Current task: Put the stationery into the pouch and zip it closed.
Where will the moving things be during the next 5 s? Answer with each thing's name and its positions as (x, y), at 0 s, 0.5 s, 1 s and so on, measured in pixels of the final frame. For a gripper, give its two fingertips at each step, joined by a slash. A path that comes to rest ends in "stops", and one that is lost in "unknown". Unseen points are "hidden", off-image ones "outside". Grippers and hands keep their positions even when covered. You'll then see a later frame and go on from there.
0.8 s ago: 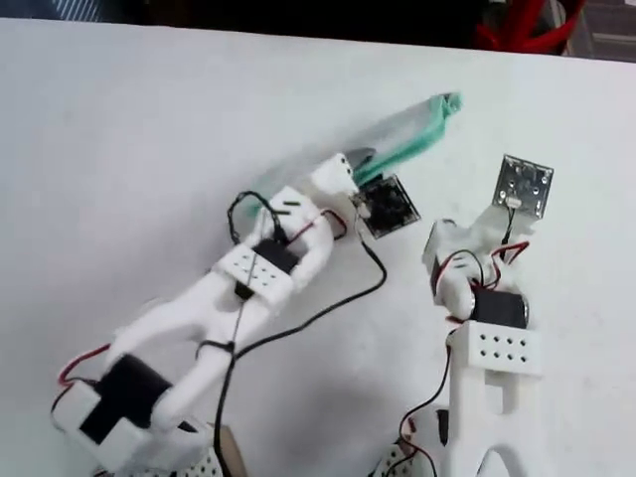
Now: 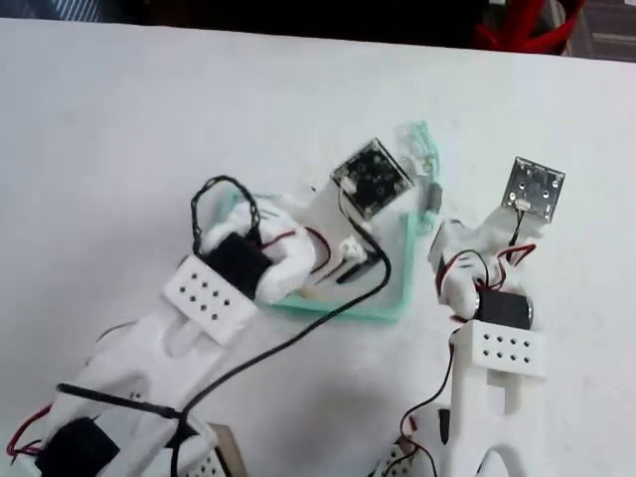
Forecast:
left gripper: (366, 243)/(378, 255) (227, 202)/(240, 206) (191, 233)/(202, 236) (208, 243)/(219, 246) (199, 212)/(213, 214) (119, 119)/(131, 120) (28, 218)/(34, 219) (14, 331)/(20, 332) (82, 267)/(96, 267) (153, 241)/(169, 242) (172, 269)/(187, 271)
right gripper: (444, 223)/(456, 222) (444, 224)/(456, 223) (434, 231)/(446, 232) (421, 226)/(433, 228) (414, 198)/(427, 199) (419, 175)/(434, 168) (469, 273)/(483, 264) (516, 386)/(537, 382) (482, 334)/(505, 329) (428, 245)/(445, 240) (451, 236)/(468, 235)

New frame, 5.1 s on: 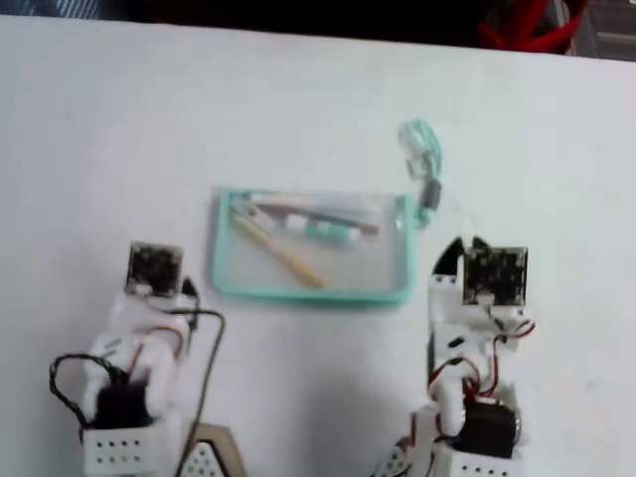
left gripper: (174, 274)/(189, 276) (180, 319)/(194, 322) stops
right gripper: (459, 236)/(476, 236) (437, 288)/(453, 289) (431, 330)/(445, 332) stops

